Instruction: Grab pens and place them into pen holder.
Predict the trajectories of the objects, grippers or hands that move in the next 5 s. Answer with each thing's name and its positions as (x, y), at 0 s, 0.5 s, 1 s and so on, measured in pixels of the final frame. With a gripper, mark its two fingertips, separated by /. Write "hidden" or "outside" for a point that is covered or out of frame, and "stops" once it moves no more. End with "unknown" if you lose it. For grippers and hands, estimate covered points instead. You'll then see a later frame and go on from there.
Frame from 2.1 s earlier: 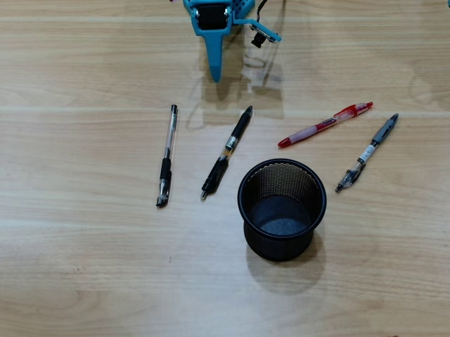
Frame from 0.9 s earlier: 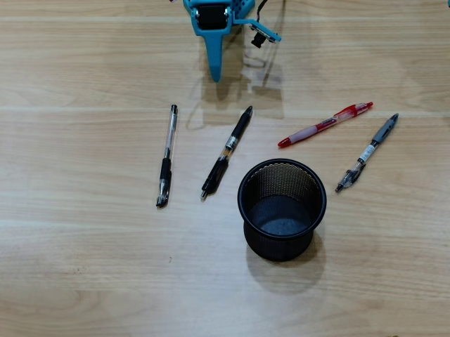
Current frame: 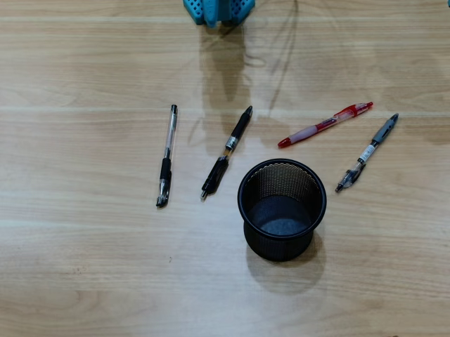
clear capped pen with black grip: (167, 156) (167, 156) (167, 156) (167, 156) (167, 156) (170, 156) (171, 152) (170, 129) (177, 87) (184, 46) (225, 58)
blue robot gripper: (212, 27)/(213, 25) (203, 45)/(208, 45) (192, 67)/(199, 69) (171, 115)/(186, 114) (156, 143)/(180, 142) (159, 154)/(179, 154) (165, 152)/(176, 152) (166, 130)/(175, 130) (170, 90)/(181, 92) (174, 51)/(187, 53) (214, 67)/(228, 68)

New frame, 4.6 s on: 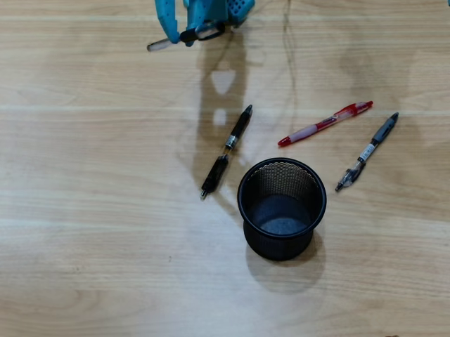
clear capped pen with black grip: (185, 37) (235, 64) (285, 90) (320, 125) (293, 185) (278, 220) stops
blue robot gripper: (175, 43)/(188, 46) (224, 73)/(238, 74) (274, 104)/(288, 102) (308, 140)/(323, 136) (286, 188)/(301, 183) (276, 180)/(293, 176) (253, 126)/(265, 124) (230, 72)/(238, 72) (240, 77)/(249, 77) (240, 116)/(257, 116) (217, 138)/(235, 141)

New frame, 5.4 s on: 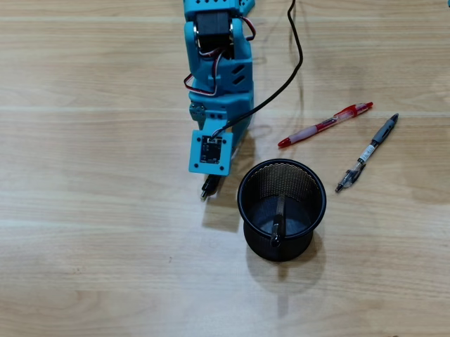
black retractable pen: (227, 152) (228, 152) (230, 152) (231, 152) (233, 153) (235, 153) (225, 145) (209, 111) (230, 68) (290, 92) (295, 163)
blue robot gripper: (218, 141)/(236, 144) (222, 148)/(237, 150) (227, 148)/(237, 151) (227, 148)/(238, 150) (228, 147)/(242, 149) (232, 146)/(243, 149) (222, 139)/(233, 141) (206, 107)/(219, 110) (223, 73)/(240, 72) (275, 112)/(293, 107) (281, 175)/(299, 169)

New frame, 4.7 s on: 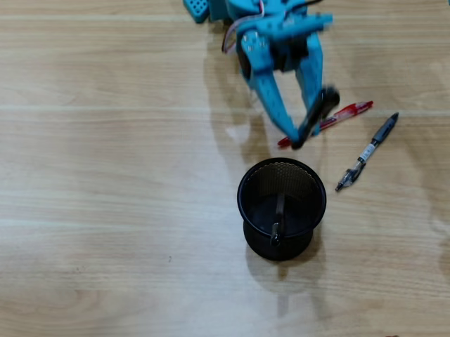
clear capped pen with black grip: (278, 220) (278, 220) (290, 219) stops
black retractable pen: (314, 118) (283, 193) (281, 212) stops
blue robot gripper: (297, 140)/(315, 134) (270, 199)/(288, 193) (264, 204)/(288, 199) (259, 149)/(275, 146) (255, 94)/(263, 94) (261, 63)/(267, 63) (293, 65)/(299, 64) (317, 87)/(324, 86) (317, 97)/(327, 98) (312, 98)/(323, 101) (308, 105)/(320, 111)

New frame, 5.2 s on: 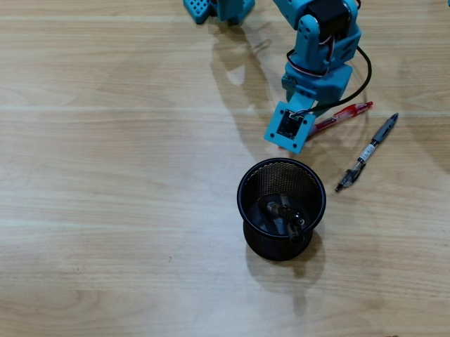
red retractable pen: (326, 125) (326, 125) (326, 125) (326, 125) (317, 121) (304, 95) (266, 63) (266, 70) (299, 70) (296, 101) (279, 160)
blue robot gripper: (306, 109)/(318, 117) (312, 121)/(323, 131) (311, 118)/(322, 130) (310, 118)/(321, 130) (311, 120)/(319, 128) (289, 106)/(297, 116) (253, 77)/(265, 79) (257, 77)/(274, 75) (290, 64)/(311, 58) (289, 93)/(310, 87) (271, 161)/(291, 157)

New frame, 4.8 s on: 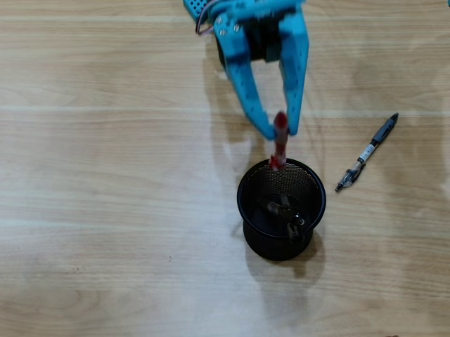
black retractable pen: (281, 212) (281, 212) (278, 216) (275, 221) stops
red retractable pen: (279, 141) (278, 188) (270, 196) (261, 205) stops
gray retractable pen: (367, 152) (367, 152) (367, 152) (367, 152) (367, 152) (367, 152) (367, 152) (367, 152) (367, 152) (370, 154) (382, 158)
blue robot gripper: (271, 138)/(292, 134) (270, 195)/(289, 192) (272, 153)/(286, 151) (274, 110)/(284, 110) (323, 75)/(330, 75) (358, 99)/(368, 98) (368, 114)/(381, 114) (369, 126)/(387, 128) (363, 137)/(387, 139) (363, 144)/(389, 147) (379, 149)/(392, 151)

